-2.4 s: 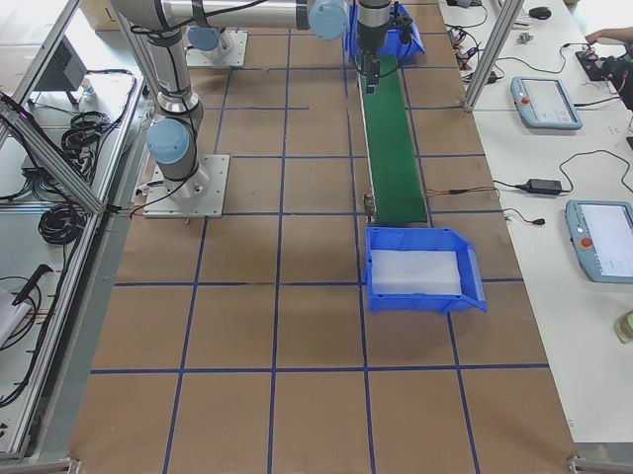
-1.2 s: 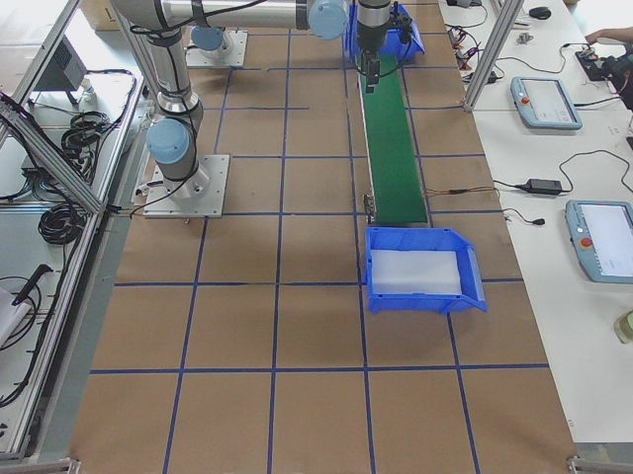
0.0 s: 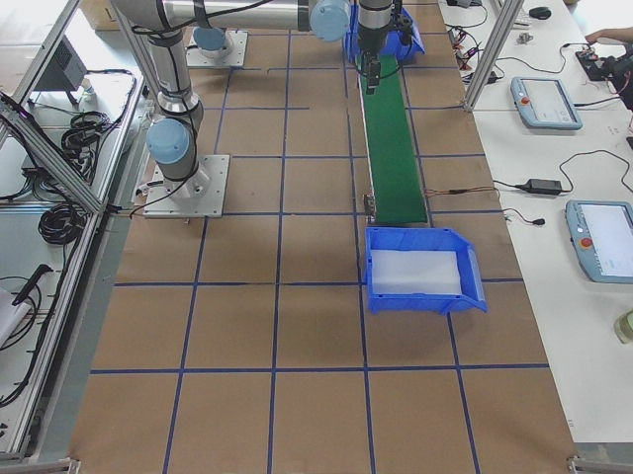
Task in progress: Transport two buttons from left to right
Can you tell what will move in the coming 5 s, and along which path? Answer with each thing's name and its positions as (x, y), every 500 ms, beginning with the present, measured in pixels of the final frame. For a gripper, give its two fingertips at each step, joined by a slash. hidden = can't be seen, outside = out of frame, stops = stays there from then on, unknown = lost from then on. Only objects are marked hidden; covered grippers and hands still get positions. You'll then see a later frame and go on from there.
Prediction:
robot's left gripper: (391, 14)/(393, 25) (393, 25)/(395, 36) (391, 30)/(393, 41) (389, 32)/(391, 43) (389, 39)/(390, 43) (390, 27)/(391, 31) (386, 3)/(387, 7) (387, 12)/(388, 16) (392, 41)/(394, 45) (392, 55)/(393, 61) (391, 45)/(395, 57)

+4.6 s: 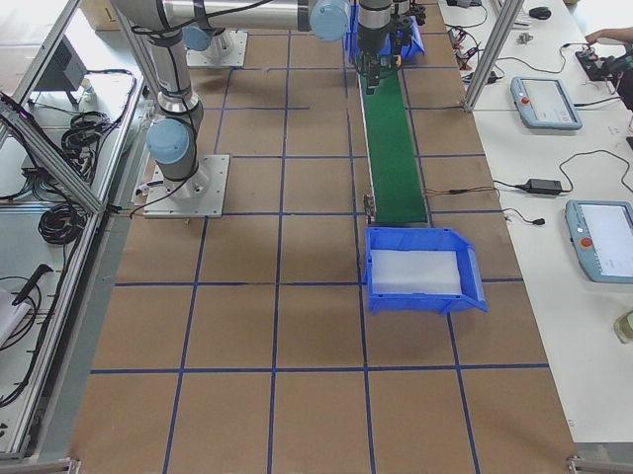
yellow-capped push button: (391, 61) (391, 61) (392, 60) (392, 62) (392, 63) (393, 65) (394, 69) (394, 71) (394, 74) stops
robot's left gripper: (392, 56)/(393, 61) (392, 41)/(395, 54) (393, 12)/(396, 24) (392, 7)/(393, 19) (389, 10)/(390, 21) (381, 18)/(382, 29) (378, 22)/(379, 33) (375, 27)/(376, 35) (373, 31)/(374, 39) stops

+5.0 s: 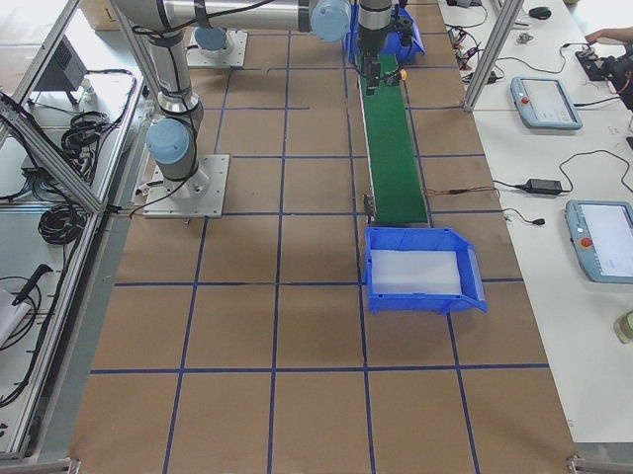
yellow-capped push button: (395, 78) (395, 80) (396, 83) (397, 85) (397, 88) (397, 90) (397, 93) (398, 94) (398, 96) stops
robot's left gripper: (372, 34)/(373, 41) (372, 36)/(373, 43) (372, 38)/(373, 43) (375, 36)/(376, 40) (376, 21)/(376, 24) (375, 6)/(376, 10) (377, 18)/(378, 22) (380, 42)/(381, 46) (380, 45)/(383, 52) (385, 28)/(389, 39) (383, 3)/(387, 14)
robot's right gripper: (364, 75)/(369, 94) (364, 75)/(369, 94) (360, 78)/(365, 98) (357, 80)/(361, 100) (358, 79)/(362, 99) (369, 82)/(375, 101) (380, 86)/(388, 103) (384, 84)/(390, 101) (386, 84)/(391, 102) (391, 87)/(396, 105) (394, 88)/(399, 106)

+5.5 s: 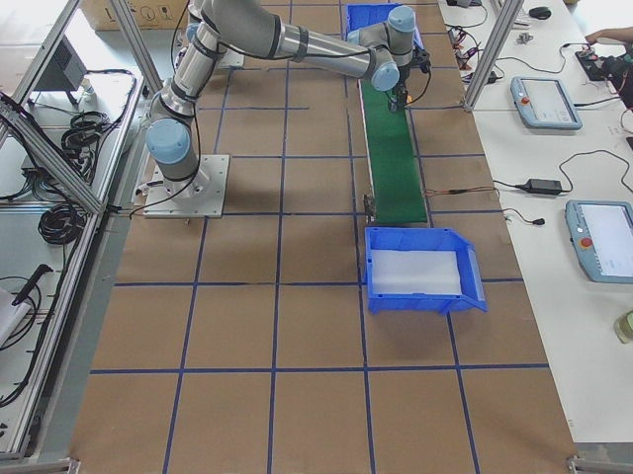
yellow-capped push button: (400, 103) (408, 121) (417, 139) (420, 162) (407, 201) (395, 240) (397, 248) (398, 256) (398, 262) (398, 267) (398, 269)
robot's right gripper: (395, 96)/(399, 107) (406, 101)/(409, 107) (419, 122)/(424, 128) (417, 162)/(423, 170) (403, 204)/(409, 214) (390, 233)/(395, 244) (394, 243)/(398, 253) (397, 249)/(401, 259) (396, 255)/(401, 265) (397, 261)/(401, 271) (395, 264)/(399, 274)

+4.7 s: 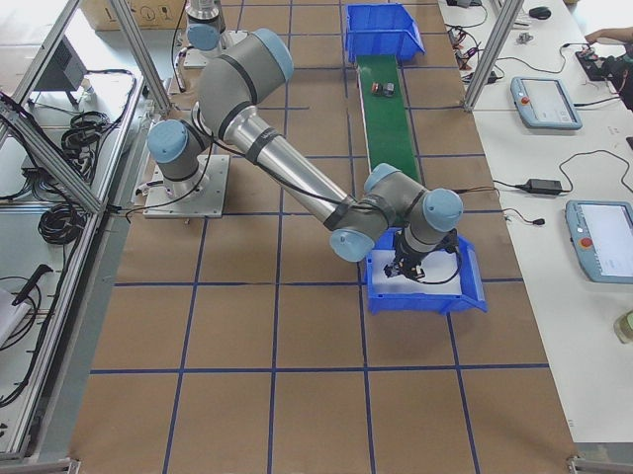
red-capped push button: (383, 89) (383, 91) (384, 94) (385, 97) (385, 98) (385, 101) (386, 104) (387, 107) (387, 110) stops
robot's right gripper: (396, 263)/(401, 273) (395, 264)/(399, 274) (395, 255)/(404, 276) (399, 246)/(409, 268) (412, 207)/(425, 227) (416, 152)/(427, 170) (406, 122)/(411, 141) (399, 107)/(400, 125) (395, 105)/(396, 121) stops

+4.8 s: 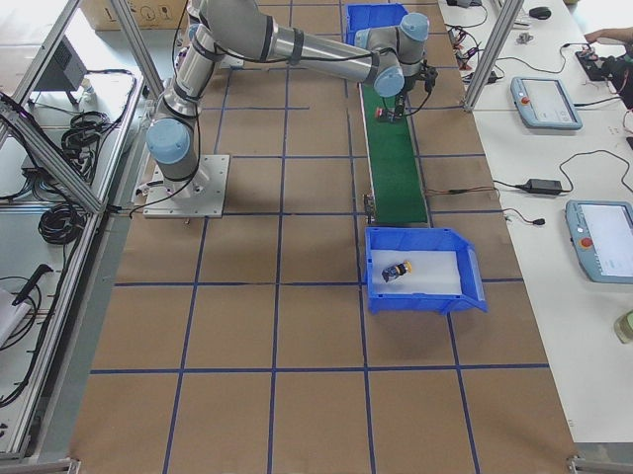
red-capped push button: (388, 114) (388, 116) (389, 119) (391, 123) (398, 145) (408, 175) (417, 205) (422, 229) (427, 253) (431, 264) (435, 274)
robot's right gripper: (397, 106)/(395, 120) (399, 107)/(397, 121) (397, 111)/(395, 124) (396, 119)/(396, 127) (407, 132)/(409, 141) (419, 161)/(423, 171) (423, 199)/(429, 211) (426, 229)/(433, 240) (433, 246)/(440, 258) (436, 257)/(443, 269) (440, 265)/(446, 277)

